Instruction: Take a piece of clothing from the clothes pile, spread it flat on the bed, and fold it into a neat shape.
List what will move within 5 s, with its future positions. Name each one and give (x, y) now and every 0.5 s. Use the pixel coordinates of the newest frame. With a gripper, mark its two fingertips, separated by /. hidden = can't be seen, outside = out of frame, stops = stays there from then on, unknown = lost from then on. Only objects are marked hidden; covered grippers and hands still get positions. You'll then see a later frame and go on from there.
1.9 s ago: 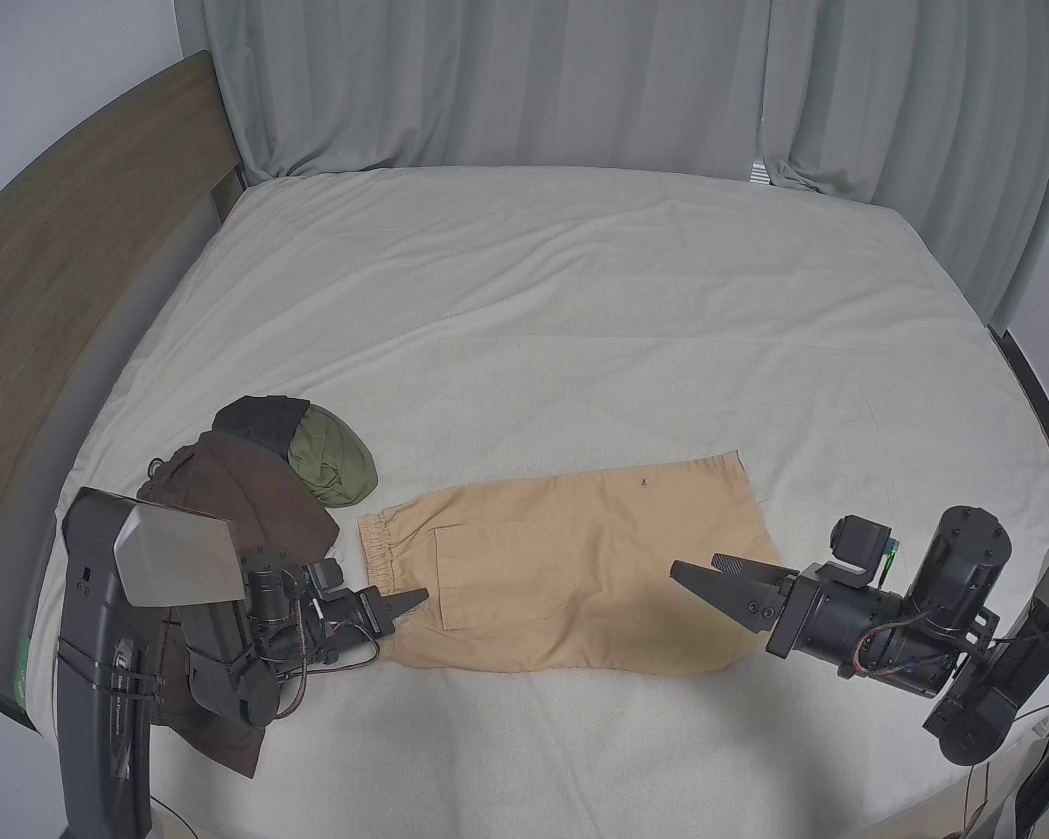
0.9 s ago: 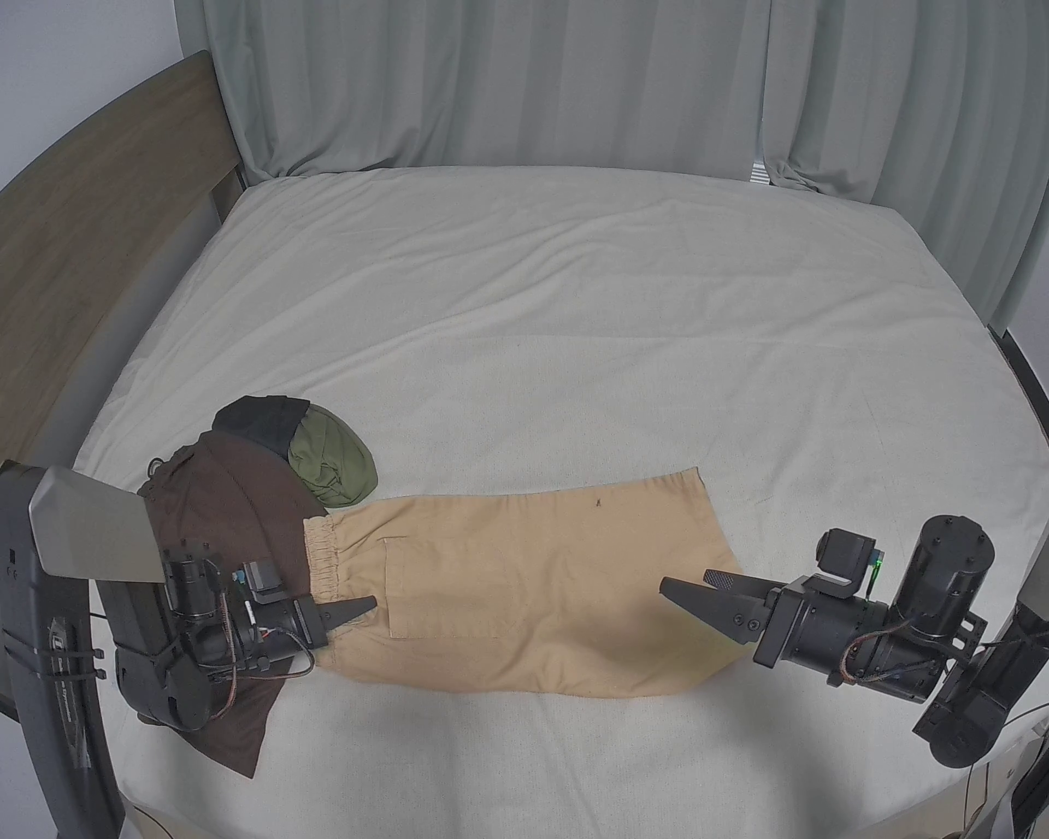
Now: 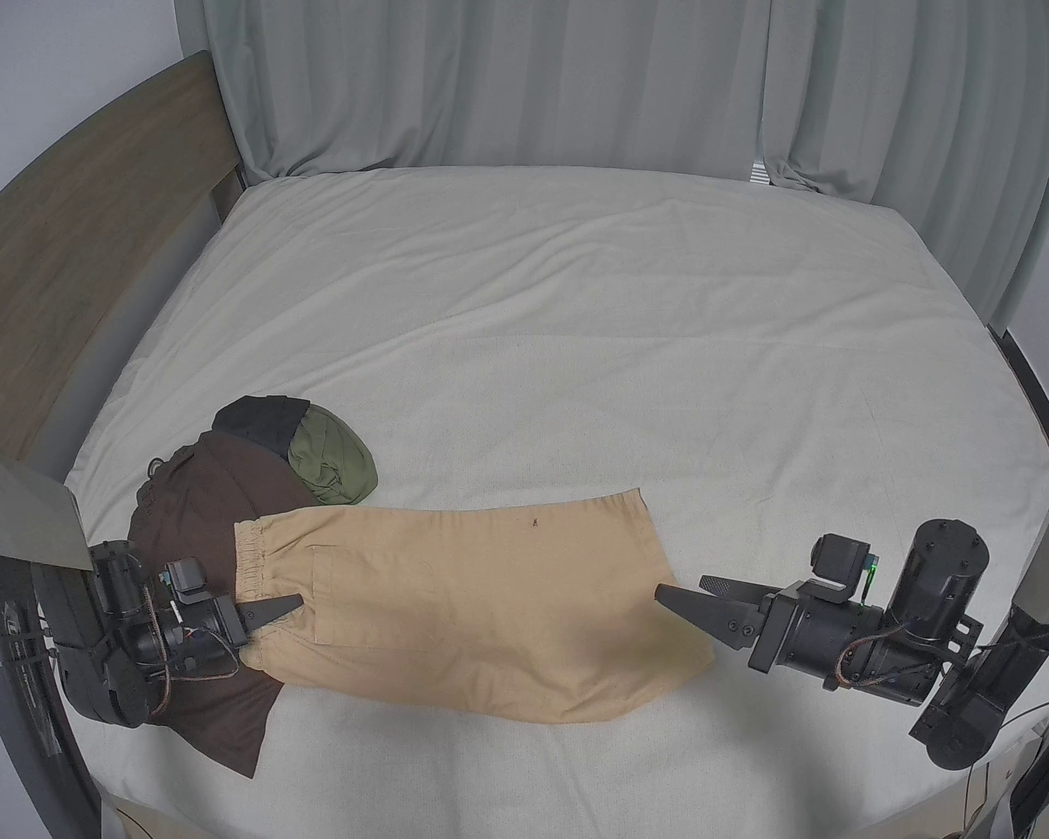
tan shorts: (482, 608) (491, 609) (506, 607) (531, 602) (548, 602) (561, 605) (569, 609) stops
robot's left gripper: (296, 599)/(299, 598) (308, 590)/(311, 589) (380, 575)/(385, 575) (445, 546)/(451, 546) (495, 539)/(501, 538) (543, 535)/(549, 533) (580, 561)/(586, 559) (572, 565)/(613, 554) (530, 545)/(576, 535) (442, 517)/(484, 507) (347, 508)/(388, 515)
robot's right gripper: (662, 585)/(706, 576) (660, 588)/(704, 578) (663, 584)/(707, 575) (668, 576)/(711, 569) (674, 561)/(716, 556) (691, 529)/(731, 531) (698, 515)/(738, 521) (699, 515)/(738, 521) (693, 531)/(734, 535) (685, 547)/(728, 550) (674, 561)/(719, 562)

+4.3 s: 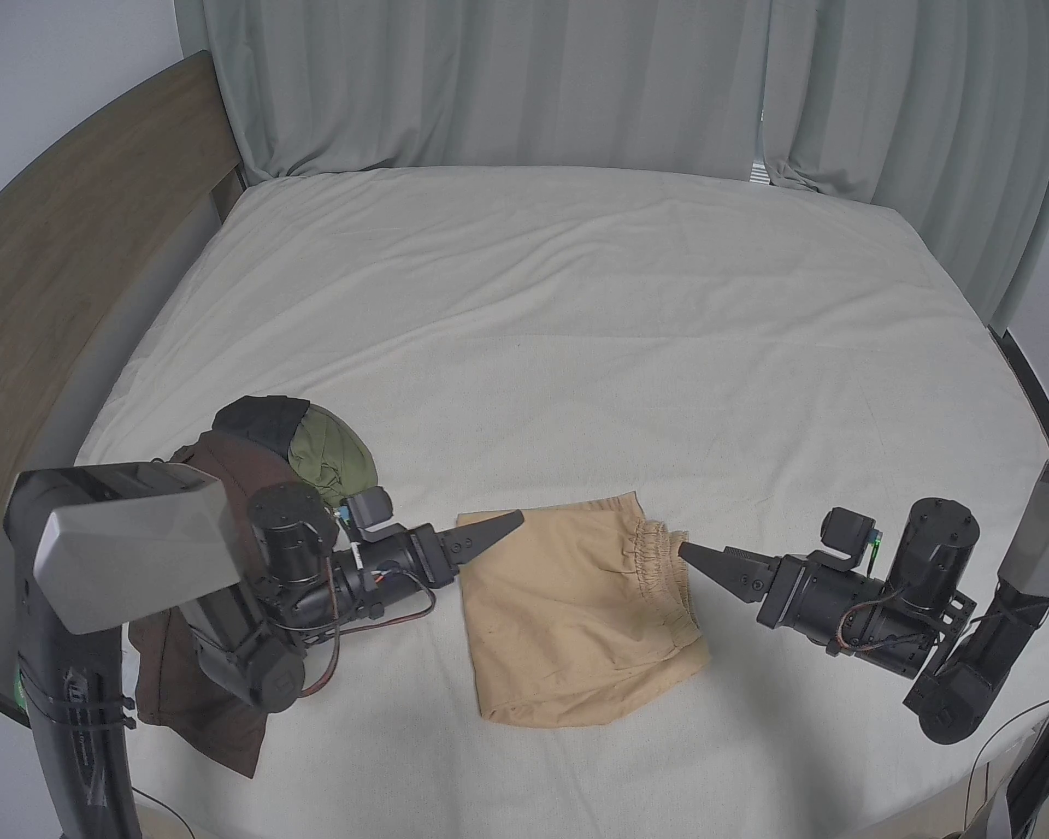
tan shorts: (575, 611) (575, 611) (575, 611) (575, 611) (575, 611) (575, 611) (573, 611) (569, 594) (565, 573) (558, 517) (561, 459)
robot's left gripper: (476, 526)/(520, 518) (386, 515)/(425, 512) (312, 517)/(353, 544) (296, 545)/(332, 590) (290, 546)/(325, 590) (280, 543)/(313, 587) stops
robot's right gripper: (686, 543)/(729, 547) (679, 554)/(723, 556) (669, 574)/(715, 576) (667, 607)/(715, 610) (672, 634)/(721, 642) (629, 617)/(675, 639) (632, 623)/(649, 632) (633, 613)/(640, 617) (617, 554)/(624, 558) (596, 472)/(602, 476) (586, 394)/(592, 400)

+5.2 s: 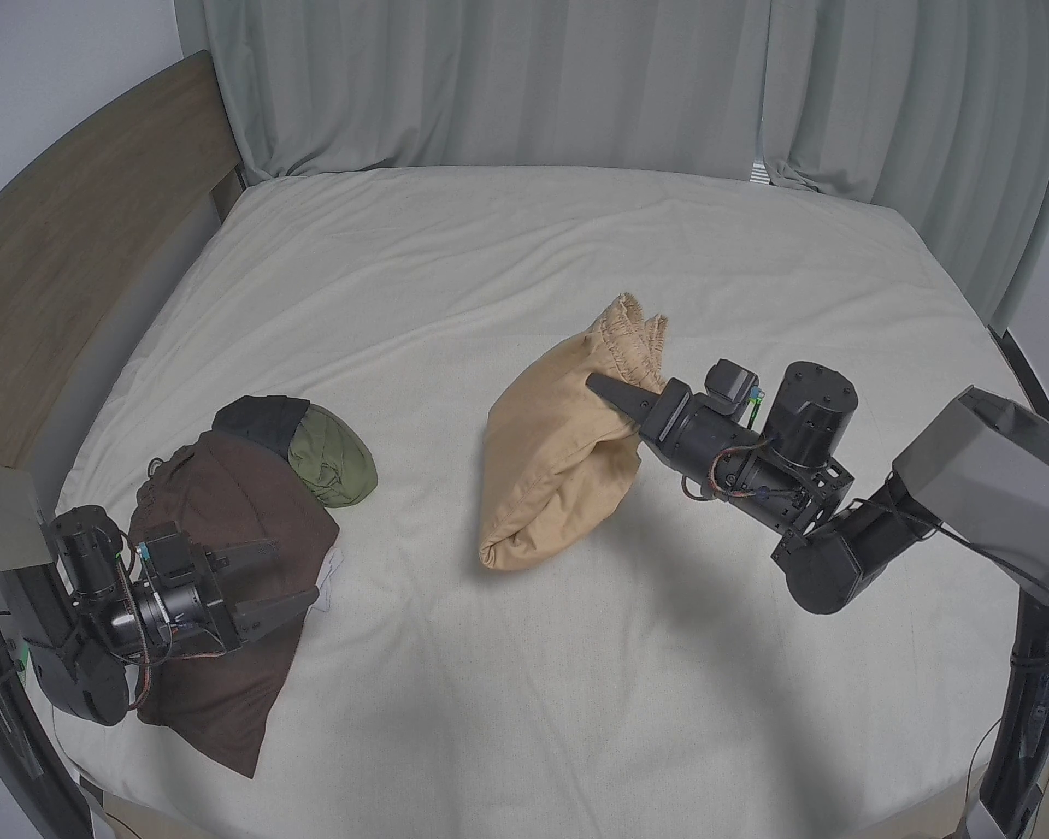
tan shorts: (564, 438) (563, 417) (559, 422) (563, 440) (574, 456) (582, 469) stops
robot's left gripper: (277, 542)/(312, 589) (278, 544)/(312, 591) (280, 550)/(314, 596) (281, 551)/(315, 597) (281, 550)/(315, 596) (279, 546)/(313, 592) (278, 544)/(312, 590) (277, 543)/(311, 589) (279, 546)/(313, 592) (309, 551)/(337, 600) (377, 576)/(396, 679)
robot's right gripper: (594, 375)/(599, 382) (593, 363)/(598, 369) (583, 346)/(588, 352) (608, 433)/(613, 437) (621, 463)/(632, 473) (618, 506)/(654, 524) (576, 523)/(617, 536) (580, 430)/(618, 450) (601, 485)/(636, 502) (628, 428)/(666, 447) (777, 445)/(829, 428)

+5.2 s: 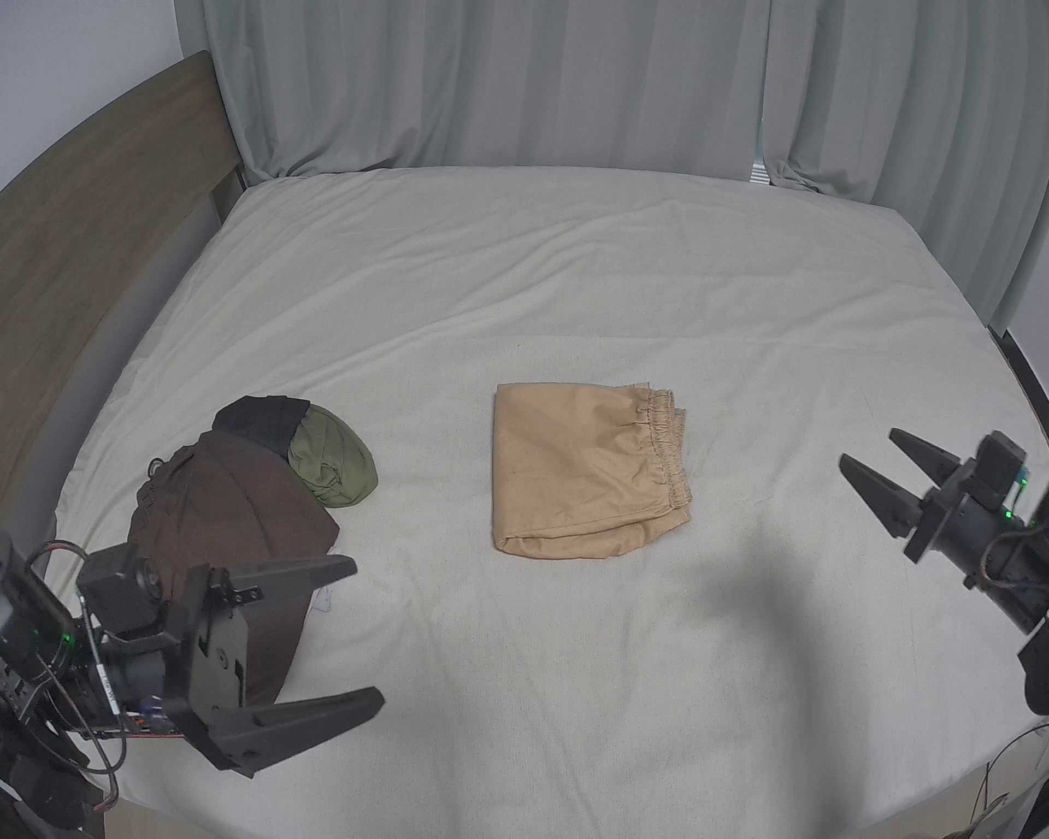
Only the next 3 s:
robot's left gripper: (351, 565)/(375, 695) (244, 537)/(281, 687) (198, 691)/outside (79, 698)/(153, 765) (44, 699)/(117, 741) (49, 702)/(124, 747) (49, 702)/(123, 747)
robot's right gripper: (843, 452)/(892, 428) (973, 534)/(1008, 483) (986, 692)/(1030, 626) (995, 693)/(1046, 650) (979, 718)/(1037, 656) (1001, 689)/(1048, 656) (990, 699)/(1044, 662)

